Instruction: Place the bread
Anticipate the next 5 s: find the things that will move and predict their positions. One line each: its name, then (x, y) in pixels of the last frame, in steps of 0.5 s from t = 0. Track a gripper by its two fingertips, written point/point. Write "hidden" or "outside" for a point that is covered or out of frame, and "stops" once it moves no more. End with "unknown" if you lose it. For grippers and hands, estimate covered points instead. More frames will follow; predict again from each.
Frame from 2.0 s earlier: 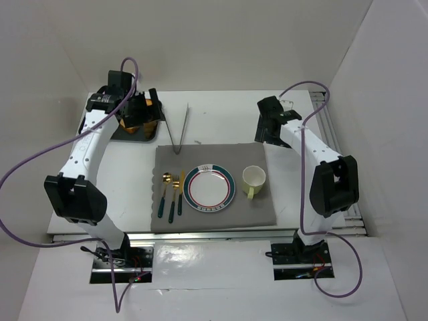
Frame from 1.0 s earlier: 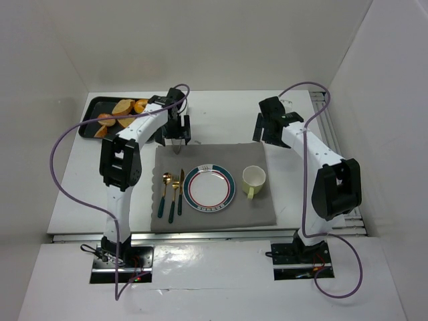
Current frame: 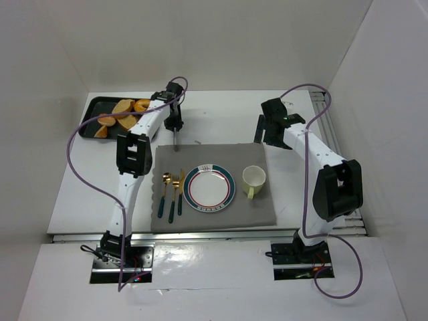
metal tongs: (175, 127) (158, 112) (141, 118) (141, 123) (144, 126) (142, 122) (146, 126) (169, 159) (191, 188) (195, 187) (182, 162)
dark brown croissant: hidden (150, 125) (150, 125) (150, 125) (149, 124) (142, 112) (149, 111) (184, 144) (214, 175) (222, 185) (225, 188)
robot's left gripper: (173, 131)/(178, 130) (165, 108)/(171, 107) (130, 124)/(143, 121) (135, 129)/(148, 126) (138, 133)/(150, 130) (142, 128)/(146, 127) (141, 124)/(145, 123) (170, 160)/(174, 161) (191, 199)/(194, 200) (195, 195)/(206, 199) (180, 168)/(191, 170)

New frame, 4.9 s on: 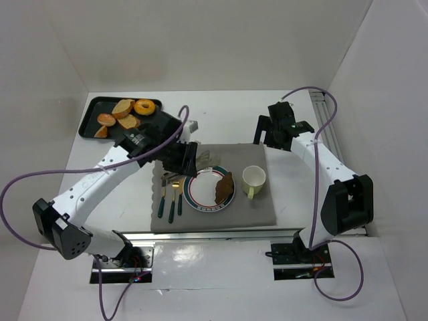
metal tongs: (191, 167) (133, 136) (114, 123) (117, 122) (114, 120) (110, 126) (158, 158) (178, 188) (175, 182) (141, 133) (135, 125)
bread slice: (123, 108) (123, 108) (123, 108) (124, 108) (121, 104) (117, 110) (182, 141) (208, 175) (200, 182) stops
robot's left gripper: (185, 172)/(196, 175) (129, 143)/(140, 138) (114, 136)/(123, 129) (121, 137)/(129, 130) (122, 131)/(126, 128) (112, 130)/(116, 126) (157, 154)/(162, 153) (178, 191)/(183, 192) (167, 184)/(180, 186) (138, 141)/(148, 135) (143, 128)/(149, 118)
robot's right gripper: (258, 142)/(280, 147) (255, 142)/(277, 147) (251, 140)/(272, 144) (250, 141)/(271, 145) (250, 141)/(271, 145) (250, 140)/(272, 145) (251, 139)/(272, 143) (250, 140)/(271, 144) (248, 140)/(270, 143) stops

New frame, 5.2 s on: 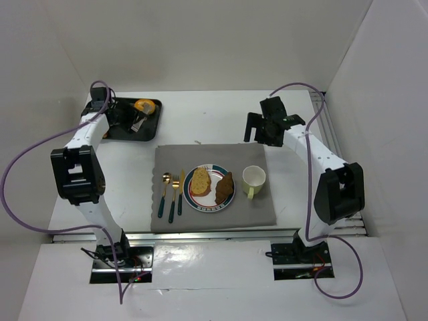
metal tongs: (133, 122) (132, 121) (133, 123) (149, 138) (171, 171) (176, 190) (170, 167) (166, 128) (177, 116) (179, 124) (179, 124)
orange bagel: (144, 107) (144, 107) (144, 108) (169, 118) (202, 149) (210, 179) (207, 180) stops
robot's left gripper: (143, 126)/(147, 116) (142, 125)/(146, 115) (145, 121)/(145, 118) (147, 128)/(149, 126) (176, 189)/(179, 189) (174, 197)/(182, 198) (162, 178)/(174, 179) (164, 123)/(176, 122) (167, 120)/(184, 119) (159, 110)/(179, 107) (166, 134)/(186, 135)

